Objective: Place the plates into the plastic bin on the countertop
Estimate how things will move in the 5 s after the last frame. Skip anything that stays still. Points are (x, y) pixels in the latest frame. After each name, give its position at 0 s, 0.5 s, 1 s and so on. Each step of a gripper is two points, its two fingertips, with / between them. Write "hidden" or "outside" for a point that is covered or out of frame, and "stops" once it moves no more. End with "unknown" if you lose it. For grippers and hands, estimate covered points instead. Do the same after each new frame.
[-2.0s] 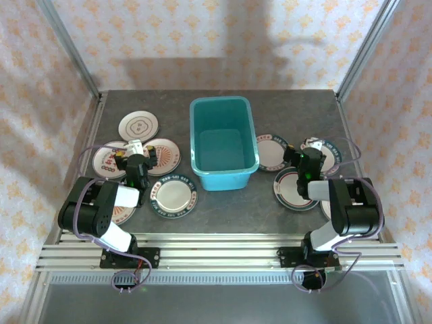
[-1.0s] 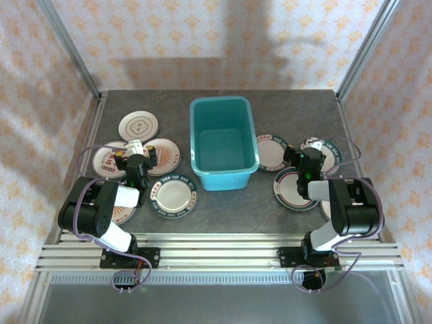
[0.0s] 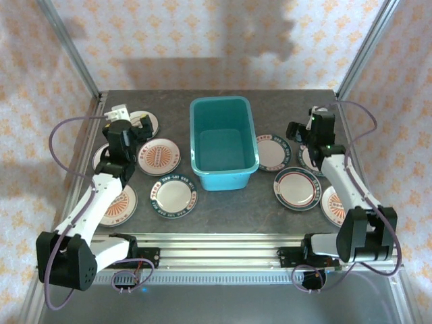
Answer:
white plate with green lettered rim: (271, 153) (271, 153) (271, 153) (271, 153) (270, 153) (269, 152) (267, 150) (268, 148) (270, 146) (278, 135) (284, 109)
robot's left gripper: (116, 124)/(142, 117) (154, 120)/(180, 117) (165, 111)/(190, 110) (167, 104)/(193, 104) (168, 100)/(194, 101) (168, 101)/(194, 102) (168, 103)/(194, 104) (168, 103)/(193, 105) (167, 103)/(193, 105) (174, 98)/(198, 99) (197, 93)/(218, 93)
robot's right gripper: (293, 128)/(312, 132) (284, 151)/(300, 155) (285, 159)/(298, 165) (284, 153)/(294, 158) (283, 157)/(293, 161) (284, 155)/(290, 157) (283, 153)/(287, 154) (284, 152)/(286, 152) (287, 147)/(288, 147) (296, 137)/(296, 137) (307, 112)/(307, 112)

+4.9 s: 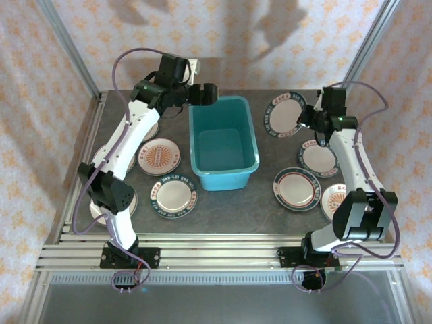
white plate with green lettered rim: (286, 115) (280, 88) (257, 92) (252, 92) (249, 92) (245, 93) (242, 98) (241, 97) (238, 98) (236, 101) (228, 112)
robot's left gripper: (192, 94)/(213, 94) (214, 95)/(233, 94) (222, 97)/(236, 95) (223, 98)/(235, 96) (224, 97)/(229, 96) (221, 97)/(223, 97) (219, 105)/(223, 104) (217, 100)/(217, 100) (216, 98)/(216, 98) (214, 101)/(214, 101) (207, 106)/(207, 106)
robot's right gripper: (305, 116)/(305, 116) (303, 91)/(303, 91) (280, 93)/(280, 93) (276, 93)/(276, 93) (273, 93)/(273, 93) (269, 96)/(269, 96) (264, 99)/(264, 99) (264, 100)/(264, 100) (258, 101)/(261, 103) (253, 100)/(259, 105) (252, 100)/(261, 105)

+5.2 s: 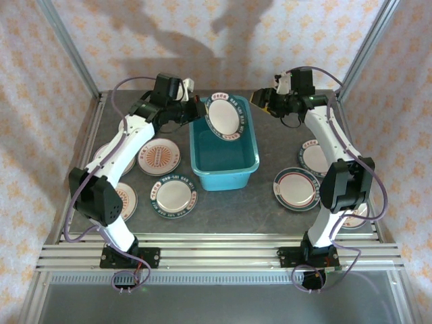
white plate with green lettered rim: (224, 117) (220, 125) (224, 136) (225, 139) (225, 141) (225, 143) (225, 146) (225, 146) (225, 147) (224, 150) (225, 151)
robot's left gripper: (206, 111)/(206, 111) (204, 119)/(204, 119) (209, 128)/(210, 128) (213, 130)/(213, 130) (212, 132)/(212, 132) (212, 134)/(212, 134) (208, 139)/(208, 139) (207, 138)/(207, 138) (206, 140)/(206, 140) (204, 145)/(204, 145) (203, 146)/(206, 146)
robot's right gripper: (251, 101)/(259, 106) (250, 103)/(259, 108) (251, 104)/(259, 109) (251, 106)/(259, 111) (250, 110)/(258, 115) (250, 110)/(258, 115) (252, 113)/(260, 117) (252, 114)/(261, 118) (253, 115)/(262, 119) stops

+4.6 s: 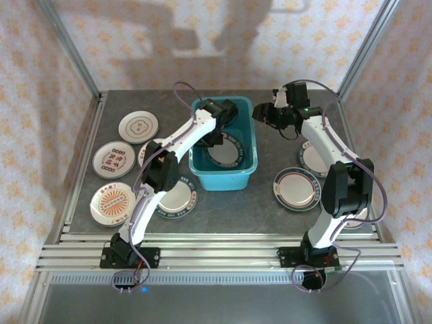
robot's left gripper: (204, 146)/(204, 146) (203, 146)/(207, 146) (203, 146)/(212, 146) (202, 144)/(216, 143) (201, 138)/(219, 136) (203, 118)/(223, 117) (206, 113)/(224, 113) (181, 108)/(198, 104) (182, 112)/(198, 108) stops
robot's right gripper: (253, 115)/(262, 119) (253, 118)/(262, 122) (254, 119)/(263, 123) (257, 119)/(267, 123) (258, 121)/(268, 125) (284, 118)/(295, 124) (308, 137)/(318, 145) (264, 133)/(276, 137) (249, 137)/(261, 138) (250, 136)/(258, 136) (250, 136)/(256, 134)

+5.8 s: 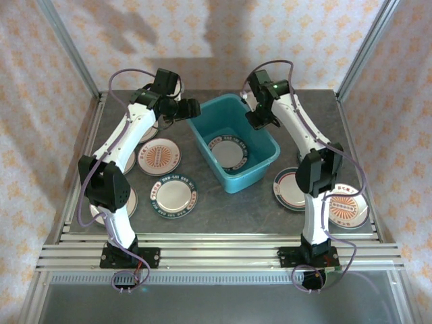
teal plastic bin: (233, 142) (230, 139) (228, 139) stops
robot's left gripper: (180, 116)/(196, 112) (180, 116)/(197, 112) (174, 105)/(192, 102) (181, 107)/(198, 108) (184, 114)/(196, 115) (181, 127)/(192, 126) (184, 140)/(201, 139) (177, 120)/(194, 119) (185, 133)/(200, 132) (180, 133)/(197, 132) (176, 105)/(194, 105)
robot's right gripper: (256, 125)/(259, 124) (251, 119)/(253, 117) (242, 123)/(250, 114) (250, 111)/(266, 105) (266, 143)/(282, 147) (260, 139)/(275, 143) (262, 121)/(277, 124) (269, 125)/(286, 129) (260, 126)/(274, 130) (259, 119)/(275, 123) (315, 129)/(331, 138)

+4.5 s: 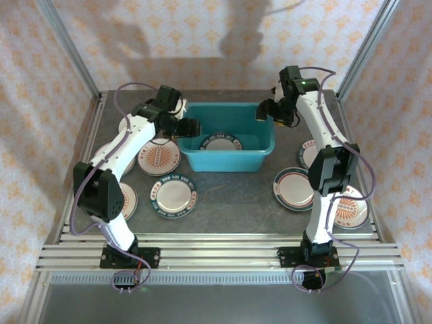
white plate with green lettered rim: (320, 158) (320, 158) (320, 158) (320, 158) (320, 158) (320, 158) (319, 157) (317, 154) (313, 150) stops
robot's left gripper: (180, 133)/(197, 132) (176, 105)/(194, 104) (185, 104)/(203, 104) (197, 99)/(214, 100) (200, 100)/(217, 101) (201, 105)/(218, 106) (201, 105)/(218, 106) (200, 105)/(217, 105) (200, 103)/(217, 104) stops
robot's right gripper: (260, 119)/(275, 123) (315, 130)/(331, 139) (326, 152)/(339, 164) (326, 166)/(338, 178) (328, 168)/(339, 180) (327, 167)/(337, 179) (327, 165)/(336, 176) (327, 166)/(331, 170) (327, 162)/(328, 163) (328, 159)/(328, 159) (330, 155)/(330, 155)

